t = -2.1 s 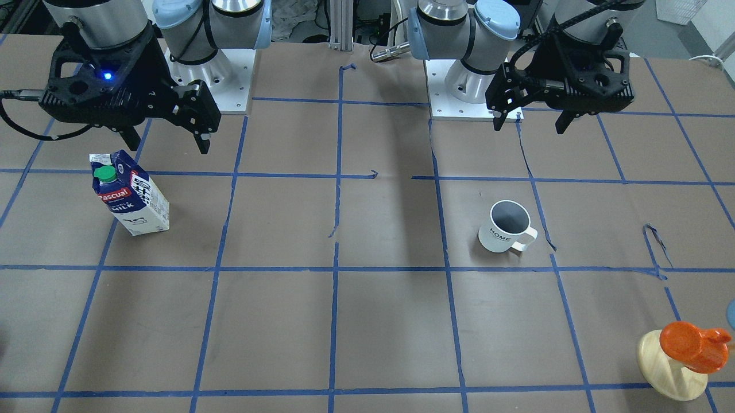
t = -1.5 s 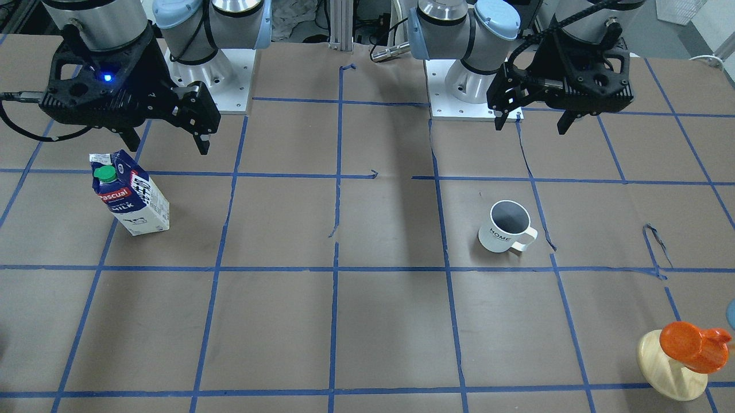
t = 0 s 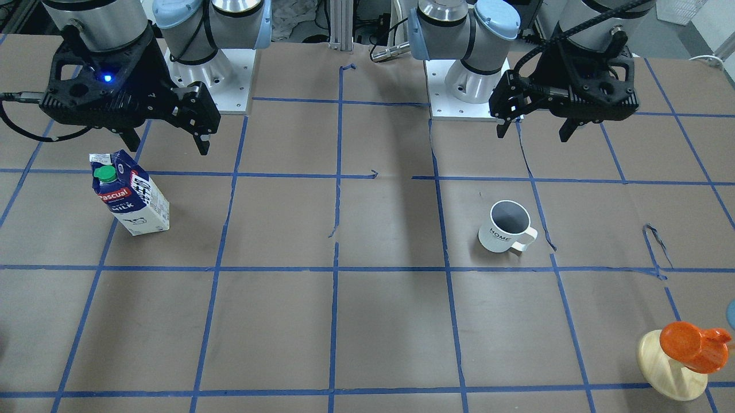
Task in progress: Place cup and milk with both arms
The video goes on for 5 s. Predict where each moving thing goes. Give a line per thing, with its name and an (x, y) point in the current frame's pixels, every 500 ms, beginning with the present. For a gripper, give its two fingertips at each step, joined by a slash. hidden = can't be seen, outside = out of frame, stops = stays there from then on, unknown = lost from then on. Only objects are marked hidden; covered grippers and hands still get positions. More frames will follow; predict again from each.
white mug: (506, 227) (506, 227) (506, 227) (506, 227) (506, 227) (506, 227) (507, 233) (509, 245) (497, 257) (439, 267) (392, 273)
robot's left gripper: (558, 138)/(501, 135) (551, 140)/(496, 137) (558, 156)/(507, 156) (570, 180)/(528, 186) (549, 191)/(515, 202) (540, 203)/(509, 215) (530, 215)/(508, 224) (521, 228)/(520, 228) (513, 247)/(512, 248) (455, 258)/(454, 260) (392, 258)/(391, 259)

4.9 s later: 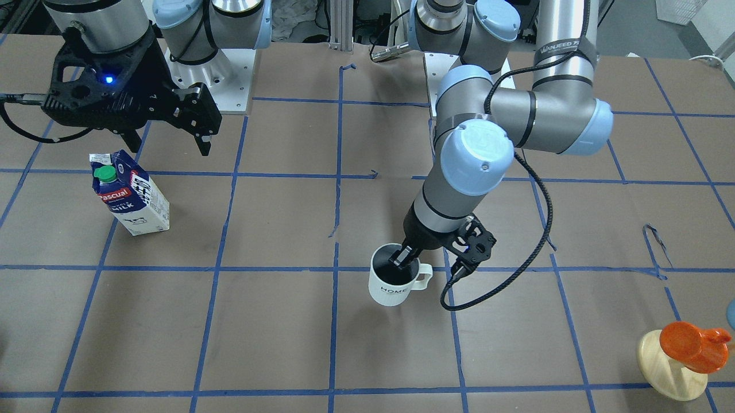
white mug: (397, 274) (377, 271) (357, 268) (341, 266) stops
blue and white milk carton: (130, 194) (130, 194) (130, 194) (130, 194) (130, 194) (130, 194) (130, 194) (126, 203) (121, 213) (186, 258) (230, 263)
robot's left gripper: (406, 259)/(405, 261) (369, 253)/(367, 255) (357, 253)/(355, 254) (350, 250)/(347, 254) (362, 241)/(336, 267) (403, 256)/(361, 274) (469, 246)/(418, 247) (531, 192)/(476, 193) (554, 164)/(500, 167) (556, 160)/(506, 165) (544, 154)/(493, 158)
robot's right gripper: (204, 151)/(140, 147) (204, 151)/(140, 148) (201, 152)/(138, 148) (200, 157)/(139, 155) (158, 166)/(100, 169) (130, 174)/(79, 181) (131, 173)/(87, 180) (121, 175)/(97, 179) (117, 188)/(96, 190) (178, 233)/(155, 234) (258, 245)/(237, 245)

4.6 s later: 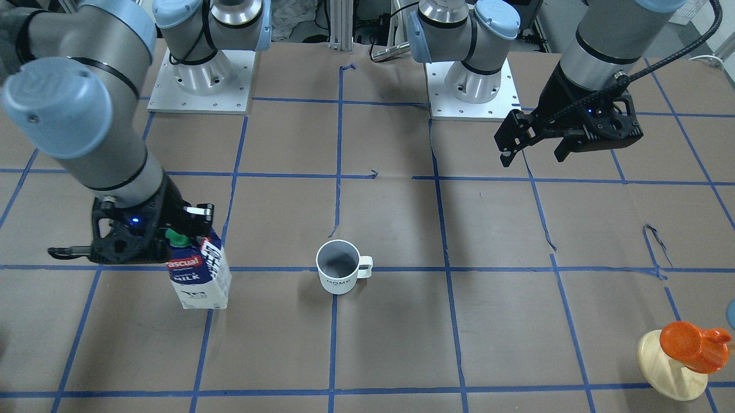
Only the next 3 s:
blue and white milk carton: (197, 266) (237, 263) (276, 260) (295, 258) stops
robot's left gripper: (554, 158)/(505, 164) (542, 154)/(491, 157) (539, 153)/(488, 156) (535, 154)/(484, 156) (529, 154)/(478, 155) stops
robot's right gripper: (196, 238)/(174, 239) (263, 245)/(242, 245) (295, 238)/(275, 238) (299, 236)/(278, 235) (302, 230)/(257, 229) (278, 163)/(221, 161) (256, 115)/(195, 111)

